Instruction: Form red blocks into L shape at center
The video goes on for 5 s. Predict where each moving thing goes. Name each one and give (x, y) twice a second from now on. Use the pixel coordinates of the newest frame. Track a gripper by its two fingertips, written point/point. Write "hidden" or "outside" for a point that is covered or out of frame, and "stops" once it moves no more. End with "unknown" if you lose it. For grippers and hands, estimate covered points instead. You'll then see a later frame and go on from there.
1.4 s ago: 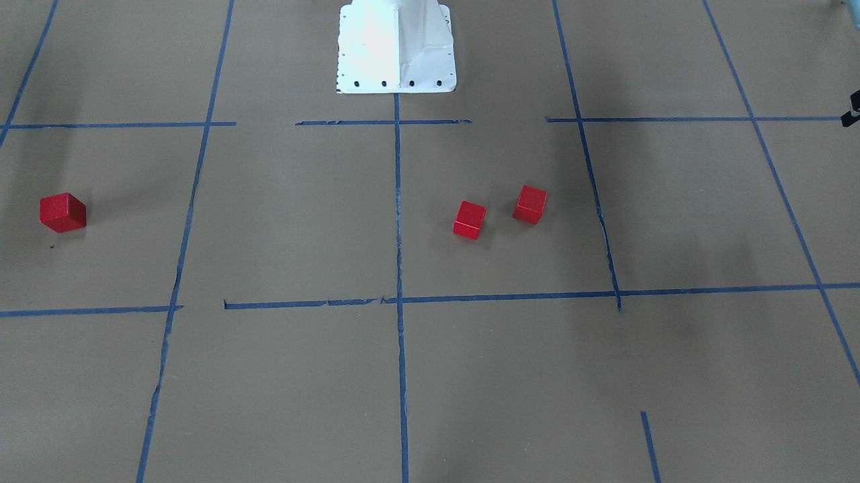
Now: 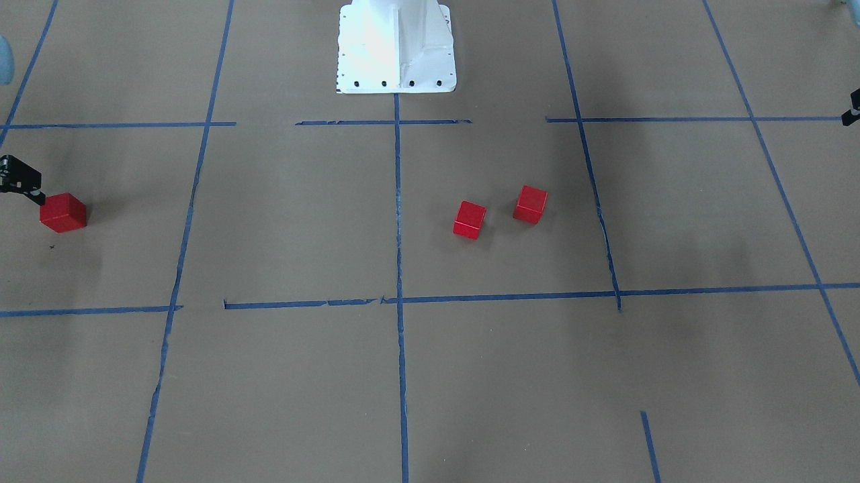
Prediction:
red block: (63, 212) (63, 212) (63, 212) (63, 212) (151, 214) (244, 216) (332, 215) (387, 206) (391, 205) (395, 203) (398, 202)
robot's right gripper: (39, 201)/outside (71, 206)/(19, 218) (84, 206)/(34, 217) (88, 206)/(43, 217) (116, 222)/(86, 230) (238, 229)/(210, 233) (356, 215)/(329, 214) (405, 206)/(378, 205) (418, 202)/(391, 202) stops

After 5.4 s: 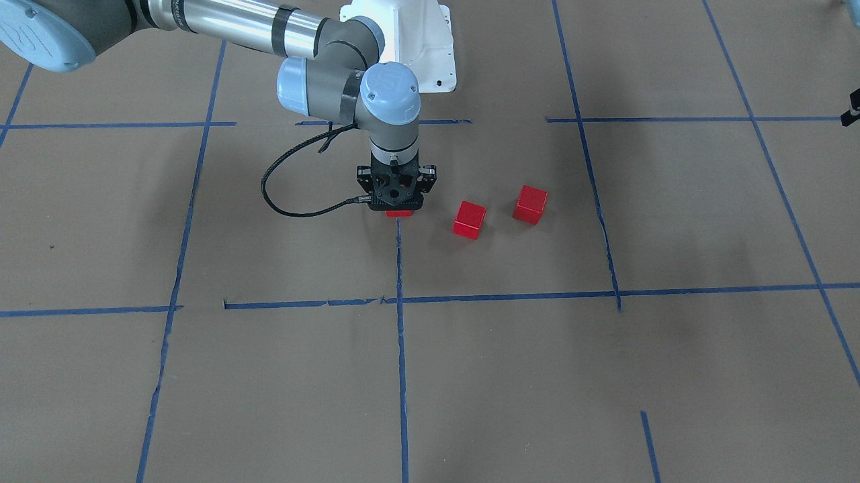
robot's left gripper: outside/(846, 120) outside/(846, 120) outside/(846, 120) outside/(847, 127) outside/(856, 152) outside/(852, 152) (808, 184)/(751, 158) (645, 192)/(595, 167) (549, 202)/(500, 188) (525, 218)/(478, 207) (498, 219)/(453, 210)
robot's right gripper: (414, 202)/(388, 203) (426, 198)/(381, 199) (413, 196)/(362, 196) (317, 237)/(260, 239) (119, 264)/(51, 276) outside outside stops

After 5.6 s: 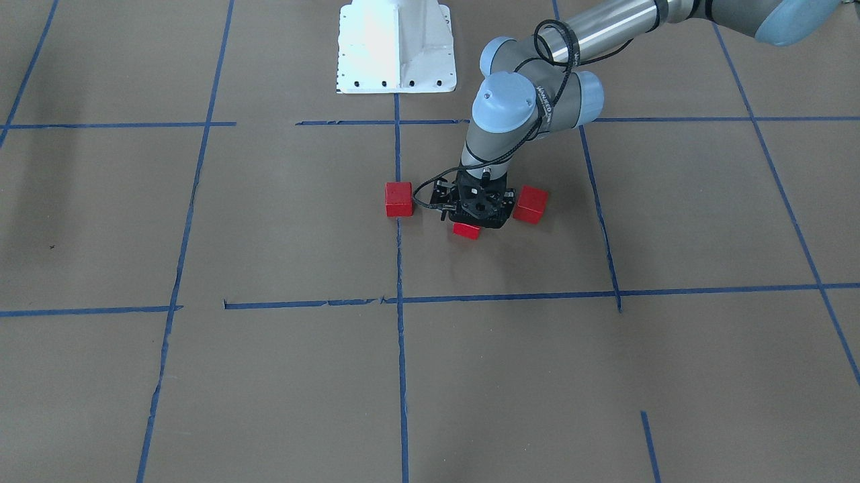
red block: (469, 220) (464, 221) (448, 223) (420, 231) (407, 233) (405, 231) (403, 228) stops
robot's left gripper: (488, 226)/(444, 219) (477, 230)/(449, 225) (462, 230)/(435, 228) (428, 242)/(401, 244) (417, 234)/(391, 236) (415, 231)/(389, 233) stops

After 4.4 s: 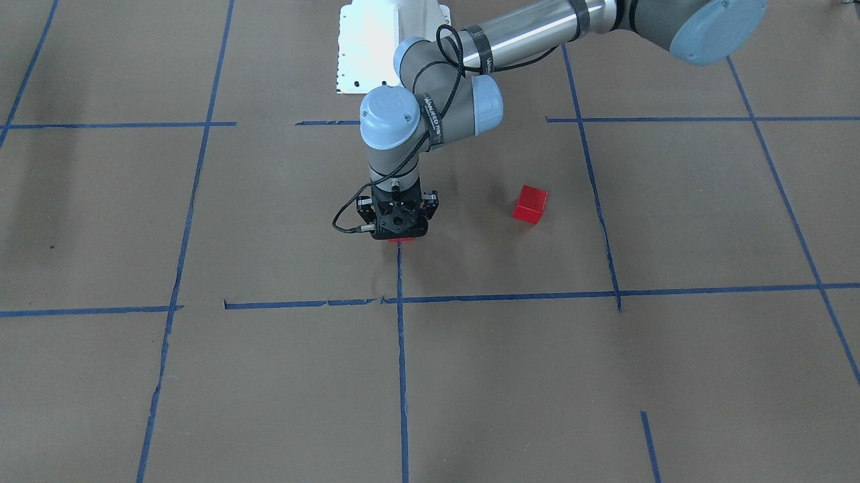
robot's left gripper: (414, 230)/(387, 232) (412, 228)/(386, 231) (413, 228)/(387, 231) (414, 229)/(388, 231) (414, 228)/(386, 231) (424, 227)/(376, 230) (490, 212)/(440, 211) (549, 195)/(501, 192) (555, 201)/(508, 195) (550, 202)/(505, 194) (548, 202)/(503, 193)

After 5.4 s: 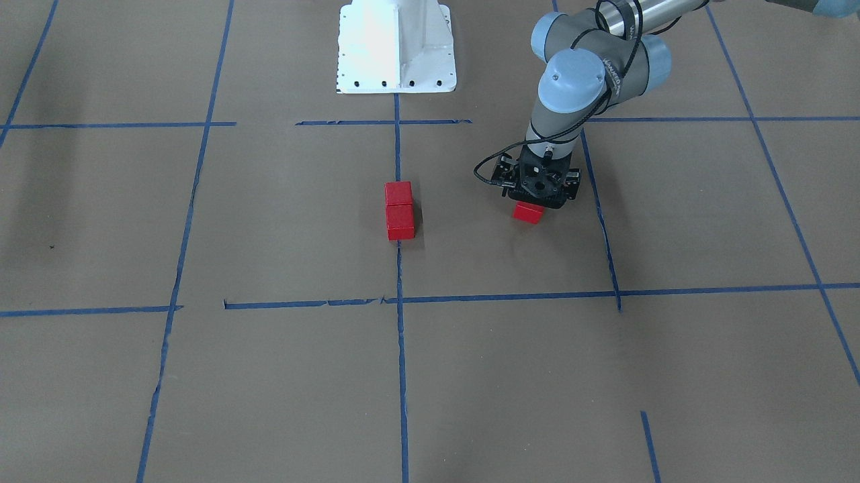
red block: (531, 204) (531, 204) (531, 204) (531, 204) (530, 203) (529, 203) (500, 206) (467, 210) (440, 214) (435, 216) (430, 215)
robot's left gripper: (551, 205)/(507, 196) (553, 210)/(510, 200) (548, 213)/(512, 205) (547, 214)/(515, 208) (540, 216)/(513, 211) (542, 206)/(515, 213) (499, 199)/(491, 222) (468, 215)/(473, 240) (444, 206)/(448, 231) (439, 209)/(444, 233) (434, 206)/(438, 230)

